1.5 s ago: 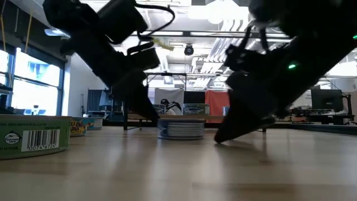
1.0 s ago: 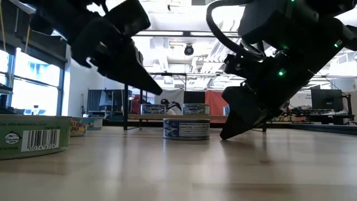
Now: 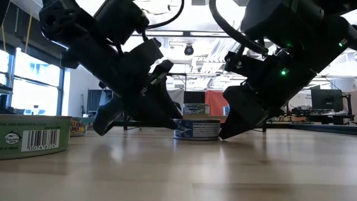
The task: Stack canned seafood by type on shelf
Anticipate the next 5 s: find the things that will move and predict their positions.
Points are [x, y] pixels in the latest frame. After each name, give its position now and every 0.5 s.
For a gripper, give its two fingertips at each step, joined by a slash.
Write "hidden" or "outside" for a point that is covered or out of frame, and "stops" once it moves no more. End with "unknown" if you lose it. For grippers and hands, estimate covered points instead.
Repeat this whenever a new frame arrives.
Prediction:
dark blue tuna can: [197, 129] [192, 130] [188, 131] [176, 110] [166, 103] [161, 104] [158, 105] [154, 106] [152, 108] stops
green tuna can: [26, 137] [23, 137] [21, 137] [14, 136] stops
robot's left gripper: [178, 124]/[174, 131] [184, 93]/[180, 97] [183, 127]/[173, 138] [168, 115]/[168, 115] [165, 95]/[165, 95] [158, 106]/[158, 106] [157, 106]/[157, 106] [157, 97]/[157, 97] [155, 97]/[156, 99] [167, 54]/[168, 55] [89, 62]/[87, 62]
robot's right gripper: [223, 136]/[234, 129] [219, 122]/[232, 116] [218, 121]/[230, 116] [236, 89]/[245, 85] [237, 84]/[246, 80] [234, 89]/[244, 85] [234, 89]/[244, 85] [234, 89]/[244, 85] [234, 89]/[244, 85] [230, 109]/[238, 104] [190, 106]/[203, 104]

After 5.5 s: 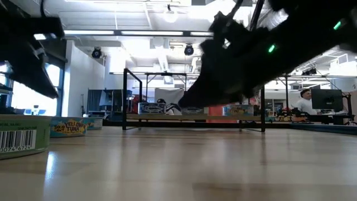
light blue yellowfin tuna can: [68, 127] [113, 129] [134, 129] [139, 130] [142, 128] [153, 116] [163, 104] [179, 100] [211, 61] [229, 89] [225, 92]
robot's left gripper: [59, 97]/[59, 98] [131, 77]/[131, 77] [120, 90]/[119, 90] [132, 123]/[123, 130] [139, 117]/[138, 118] [165, 82]/[165, 82] [169, 77]/[169, 77] [143, 89]/[142, 90] [136, 103]/[136, 103] stops
robot's right gripper: [181, 103]/[195, 104] [197, 26]/[206, 34] [168, 45]/[178, 55] [164, 34]/[174, 47] [180, 84]/[175, 75] [182, 104]/[174, 85] [174, 116]/[173, 99] [180, 87]/[183, 84] [207, 57]/[209, 54] [223, 88]/[225, 84] [220, 97]/[222, 93]

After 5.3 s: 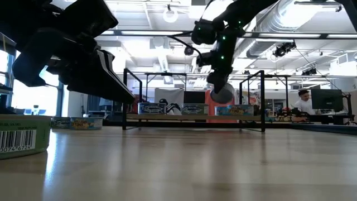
light blue yellowfin tuna can: [222, 93] [225, 94] [224, 98] [226, 102] stops
dark blue tuna can: hidden hidden hidden hidden hidden hidden [45, 130] [72, 129] [96, 127] [127, 126] [127, 127]
robot's left gripper: [135, 100]/[134, 101] [136, 99]/[135, 99] [135, 99]/[135, 99] [135, 99]/[135, 99] [92, 50]/[92, 50] [46, 64]/[46, 64] [68, 114]/[68, 114] [58, 82]/[58, 82] [88, 110]/[88, 110] [114, 99]/[114, 99] [123, 96]/[123, 96]
robot's right gripper: [217, 92]/[219, 88] [221, 92]/[222, 89] [219, 98]/[221, 93] [218, 89]/[221, 85] [199, 90]/[203, 87] [193, 65]/[196, 71] [197, 81]/[204, 86] [182, 103]/[187, 107] [139, 130]/[150, 130] [160, 136]/[171, 132] [162, 151]/[170, 142]

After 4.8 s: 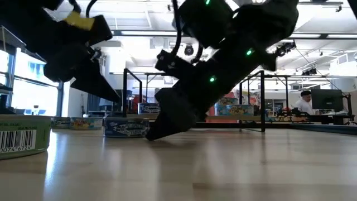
dark blue tuna can: [127, 127] [129, 127] [138, 126] [148, 118] [149, 109] [151, 101] stops
robot's left gripper: [119, 100]/[119, 100] [131, 114]/[126, 121] [140, 129]/[140, 131] [152, 98]/[152, 98] [163, 54]/[163, 54] [156, 84]/[156, 84] [154, 92]/[154, 93] [153, 68]/[155, 69] [155, 92]/[155, 92] [156, 81]/[156, 81] [143, 31]/[143, 31]
robot's right gripper: [154, 149]/[162, 141] [169, 152]/[175, 139] [234, 128]/[235, 114] [268, 108]/[270, 97] [265, 104]/[268, 93] [262, 100]/[265, 90] [262, 101]/[265, 90] [257, 98]/[261, 88] [229, 95]/[237, 86] [228, 95]/[236, 85] [183, 120]/[188, 110]

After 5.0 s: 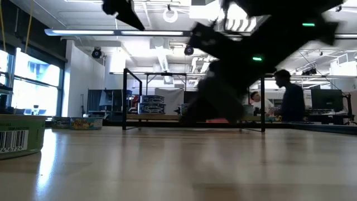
green tuna can: [8, 136] [8, 136] [8, 136] [12, 137] [34, 138] [79, 137] [141, 130] [146, 130] [156, 129] [160, 129] [164, 129]
robot's left gripper: [143, 31]/[143, 31] [140, 39]/[140, 39] [135, 47]/[135, 47] outside [21, 134]/[21, 134] [80, 128]/[80, 128] [141, 109]/[141, 109] [99, 114]/[99, 114] [111, 122]/[111, 122] [142, 91]/[139, 92] [167, 125]/[162, 132]
robot's right gripper: [183, 120]/[188, 110] [140, 105]/[142, 101] [136, 100]/[138, 97] [115, 60]/[124, 72] [107, 35]/[120, 54] [138, 86]/[151, 97] [157, 104]/[170, 108] [178, 137]/[191, 134] [205, 148]/[204, 143] [214, 129]/[211, 113] [220, 128]/[217, 111]

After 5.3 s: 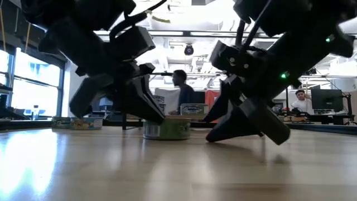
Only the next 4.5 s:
green tuna can: [166, 128] [165, 117] [169, 115] [173, 109] [175, 103] [173, 102] [161, 90] [152, 34] [153, 3] [180, 12]
robot's left gripper: [164, 119]/[164, 120] [167, 99]/[167, 99] [172, 92]/[172, 93] [181, 69]/[179, 73] [179, 78]/[176, 87] [174, 81]/[172, 89] [166, 87]/[165, 92] [150, 1]/outside outside [167, 28]/[168, 25]
robot's right gripper: [209, 140]/[205, 122] [189, 127]/[182, 107] [178, 134]/[175, 117] [196, 120]/[196, 115] [184, 112]/[186, 108] [183, 109]/[184, 106] [200, 93]/[201, 89] [197, 61]/[200, 66] outside [181, 10]/[185, 9]

